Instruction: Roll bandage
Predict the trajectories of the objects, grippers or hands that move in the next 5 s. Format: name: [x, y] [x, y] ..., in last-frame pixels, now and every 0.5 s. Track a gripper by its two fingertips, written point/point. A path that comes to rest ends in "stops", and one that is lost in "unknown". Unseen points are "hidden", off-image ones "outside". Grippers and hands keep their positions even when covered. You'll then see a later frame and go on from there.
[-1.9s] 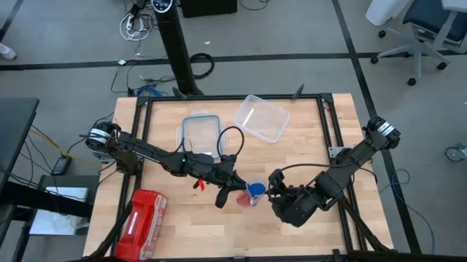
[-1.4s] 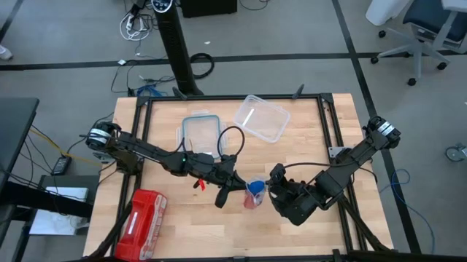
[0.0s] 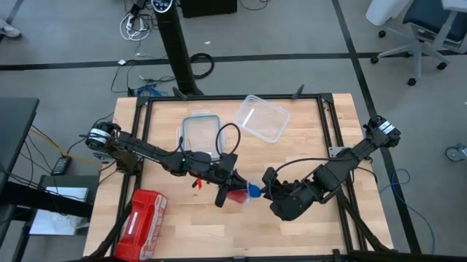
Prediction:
clear plastic bag of bandage rolls: [242, 192] [241, 191] [243, 190] [252, 195] [266, 204] [266, 194] [267, 189] [269, 184] [271, 178] [265, 186] [261, 192]
blue bandage roll: [253, 191] [253, 191] [255, 190] [258, 190] [263, 191] [266, 190] [269, 184] [273, 177] [277, 171] [268, 178] [261, 183]
robot's left gripper: [252, 187]/[252, 187] [252, 187]/[252, 187] [253, 185]/[253, 185] [254, 183]/[254, 183] [257, 192]/[257, 192] [263, 187]/[263, 187] [263, 186]/[263, 186] [267, 178]/[267, 178] [273, 172]/[273, 172] [261, 175]/[261, 175] [252, 180]/[252, 180]
robot's right gripper: [262, 195]/[259, 190] [263, 199]/[260, 195] [263, 198]/[260, 194] [258, 194]/[258, 193] [267, 196]/[267, 196] [279, 199]/[279, 199] [271, 180]/[271, 180] [273, 182]/[273, 182] [282, 178]/[282, 178] [278, 184]/[278, 184] [272, 188]/[272, 188]

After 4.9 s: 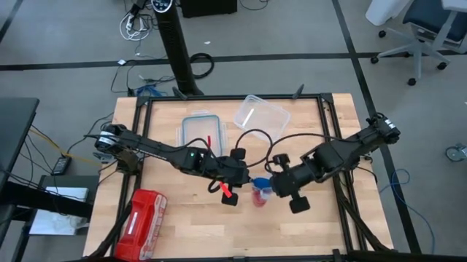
clear plastic bag of bandage rolls: [261, 192] [260, 191] [258, 193] [256, 194] [254, 195] [252, 191] [247, 188] [244, 184] [242, 184] [240, 188] [245, 185]
blue bandage roll: [261, 183] [260, 183] [260, 184] [257, 186] [254, 188] [254, 186] [251, 184] [249, 180] [247, 178] hidden [248, 181]
robot's left gripper: [252, 180]/[252, 180] [252, 180]/[252, 180] [252, 180]/[252, 180] [252, 183]/[252, 183] [248, 185]/[248, 185] [248, 184]/[248, 184] [244, 183]/[244, 183] stops
robot's right gripper: [276, 191]/[276, 191] [271, 189]/[271, 189] [272, 189]/[272, 189] [272, 193]/[272, 193] [269, 196]/[269, 195] [273, 195]/[272, 192] [258, 191]/[258, 188] [255, 184]/[254, 182] [253, 180]/[253, 179] [248, 183]/[248, 182] [255, 176]/[255, 176]

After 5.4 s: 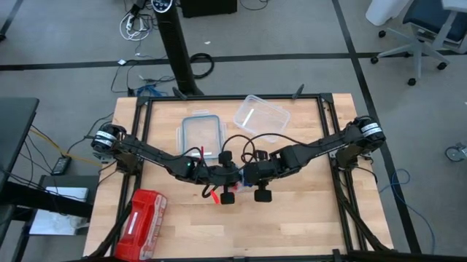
clear plastic bag of bandage rolls: [240, 181] [242, 184] [246, 183] [253, 170] [260, 196] [256, 195] [252, 189] [253, 189] [257, 192] stops
blue bandage roll: [246, 180] [250, 184] [252, 185] [252, 186] [264, 190] [263, 194] [261, 190] stops
robot's left gripper: [245, 178]/[245, 178] [246, 180]/[246, 180] [248, 184]/[248, 184] [256, 184]/[256, 184] stops
robot's right gripper: [250, 181]/[250, 181] [254, 182]/[254, 181] [259, 189]/[259, 189] [255, 189]/[255, 189] [263, 181]/[263, 181] [269, 193]/[269, 193] [267, 194]/[267, 194] [262, 192]/[262, 192] [268, 199]/[268, 199] [270, 202]/[270, 202] [270, 202]/[270, 198]

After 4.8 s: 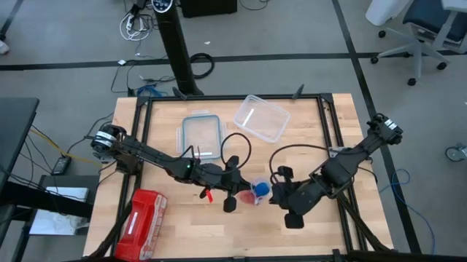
clear plastic bag of bandage rolls: [255, 192] [248, 191] [248, 188] [248, 186] [247, 183] [249, 187] [251, 191] [252, 194] stops
blue bandage roll: [261, 189] [257, 188] [255, 188] [255, 184] [254, 180] [257, 184] [259, 188] [261, 191] stops
robot's right gripper: [270, 203]/[270, 201] [265, 196]/[265, 191] [259, 194]/[259, 191] [257, 192]/[257, 190] [261, 193]/[261, 192] [273, 193]/[273, 192] [274, 194]/[275, 192] [270, 191]/[270, 188] [268, 196]/[268, 191] [272, 197]/[272, 193] [267, 194]/[267, 191]

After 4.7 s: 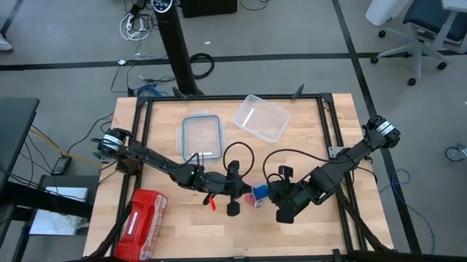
clear plastic bag of bandage rolls: [255, 194] [253, 193] [251, 192] [249, 190] [251, 183] [252, 175] [258, 178] [256, 175] [256, 171] [263, 188] [264, 194]
blue bandage roll: [260, 192] [259, 191] [258, 190] [257, 188] [259, 184] [260, 180] [266, 182] [265, 180] [264, 173] [267, 184] [268, 189]
robot's left gripper: [255, 190]/[255, 190] [251, 187]/[251, 187] [251, 187]/[251, 187] [252, 188]/[252, 188] [257, 187]/[257, 187] [261, 185]/[261, 185] [262, 185]/[262, 185] [263, 184]/[263, 184] [264, 183]/[264, 183] [264, 185]/[264, 185] [264, 191]/[264, 191]
robot's right gripper: [269, 197]/[269, 193] [265, 192]/[266, 188] [267, 192]/[267, 188] [266, 199]/[264, 190] [262, 199]/[258, 190] [262, 197]/[258, 189] [265, 199]/[263, 191] [268, 200]/[265, 193] [266, 191]/[264, 184] [267, 193]/[266, 187] [282, 195]/[280, 189]

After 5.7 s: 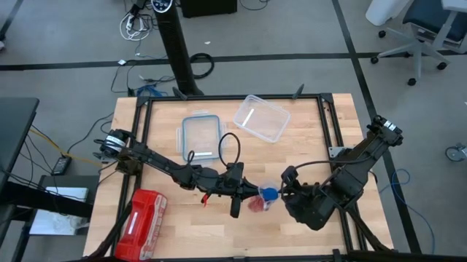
clear plastic bag of bandage rolls: [263, 197] [259, 195] [257, 187] [259, 192] [260, 188] [265, 196] [270, 204] stops
robot's right gripper: [282, 198]/[279, 192] [279, 201]/[275, 196] [274, 197]/[271, 194] [279, 202]/[276, 198] [275, 199]/[272, 195] [276, 199]/[275, 199] [280, 201]/[280, 201] [279, 200]/[279, 200] [279, 199]/[279, 199] [279, 205]/[279, 205] [281, 208]/[281, 208]

